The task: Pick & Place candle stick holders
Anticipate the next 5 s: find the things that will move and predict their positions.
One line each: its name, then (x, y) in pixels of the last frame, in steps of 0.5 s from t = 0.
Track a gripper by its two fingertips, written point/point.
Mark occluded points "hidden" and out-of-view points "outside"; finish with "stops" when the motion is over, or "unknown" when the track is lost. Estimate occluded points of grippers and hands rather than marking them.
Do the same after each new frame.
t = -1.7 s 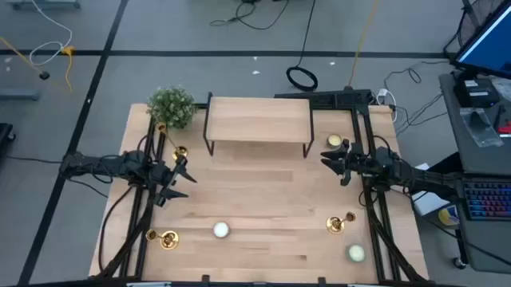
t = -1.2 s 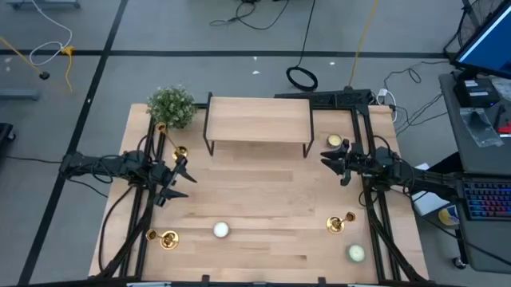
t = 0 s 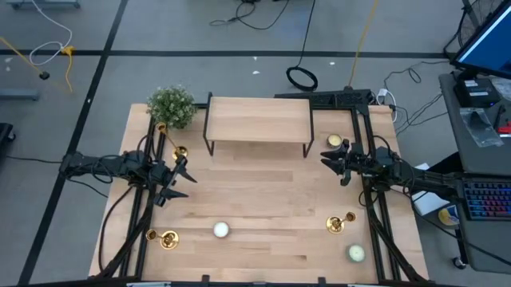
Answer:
robot's left gripper: (197, 184)/(189, 197) (197, 184)/(189, 197) (196, 183)/(189, 197) (190, 153)/(186, 167) (186, 146)/(184, 160) (187, 138)/(184, 152) (186, 133)/(184, 144) (173, 119)/(178, 129) (170, 136)/(175, 146) stops

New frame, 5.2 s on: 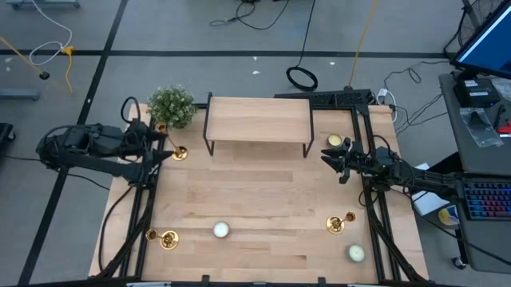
robot's left gripper: (170, 136)/(177, 152) (158, 127)/(164, 143) (154, 131)/(163, 147) (148, 126)/(160, 142) (149, 127)/(160, 143) (153, 125)/(164, 140) (153, 124)/(167, 139) (154, 124)/(169, 139) (155, 124)/(170, 139) (162, 126)/(176, 142) (155, 120)/(173, 134)

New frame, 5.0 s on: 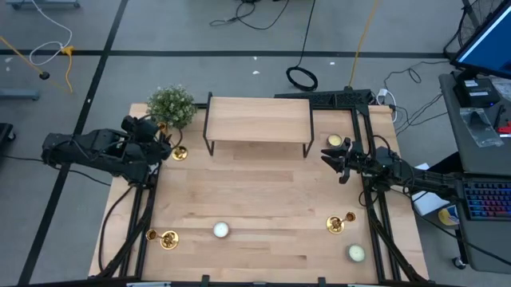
robot's left gripper: (155, 120)/(173, 134) (155, 125)/(174, 136) (155, 124)/(173, 135) (154, 124)/(173, 135) (154, 123)/(173, 134) (160, 126)/(171, 133) (163, 128)/(168, 131) (161, 128)/(169, 132) (157, 123)/(171, 130) stops

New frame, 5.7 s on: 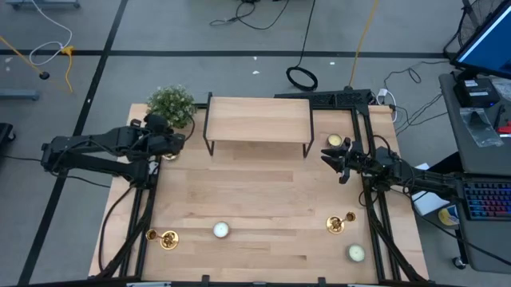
tall gold candlestick holder: (165, 140) (177, 136) (182, 141) (185, 149) (197, 145) (219, 124) (220, 96) (217, 88) (219, 84) stops
robot's left gripper: (165, 122)/(171, 124) (169, 117)/(174, 119) (173, 121)/(177, 122) (177, 126)/(180, 128) (190, 125)/(194, 127) (211, 97)/(216, 101) (216, 69)/(222, 73) (216, 61)/(223, 65) (216, 58)/(222, 61) (220, 62)/(226, 65) (218, 62)/(224, 65)

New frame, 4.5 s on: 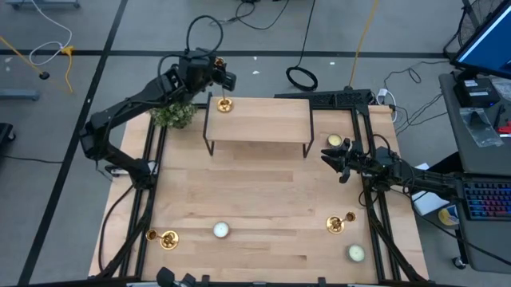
robot's left gripper: (220, 62)/(226, 65) (218, 62)/(224, 65) (216, 64)/(224, 67) (215, 64)/(221, 67) (214, 65)/(222, 69) (213, 67)/(225, 72) (212, 67)/(226, 73) (209, 66)/(223, 73) (206, 61)/(220, 67) (194, 56)/(208, 62) (196, 85)/(205, 93)

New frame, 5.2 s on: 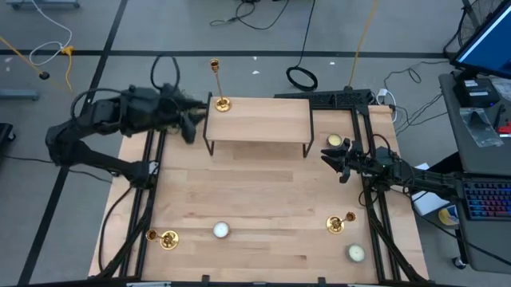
robot's left gripper: (203, 103)/(210, 113) (207, 150)/(211, 160) (188, 196)/(194, 203) (161, 218)/(170, 222) (149, 223)/(159, 226) (137, 233)/(147, 235) (139, 238)/(149, 240) (145, 235)/(155, 238) (141, 236)/(158, 242) (142, 236)/(161, 242) (145, 236)/(164, 243)

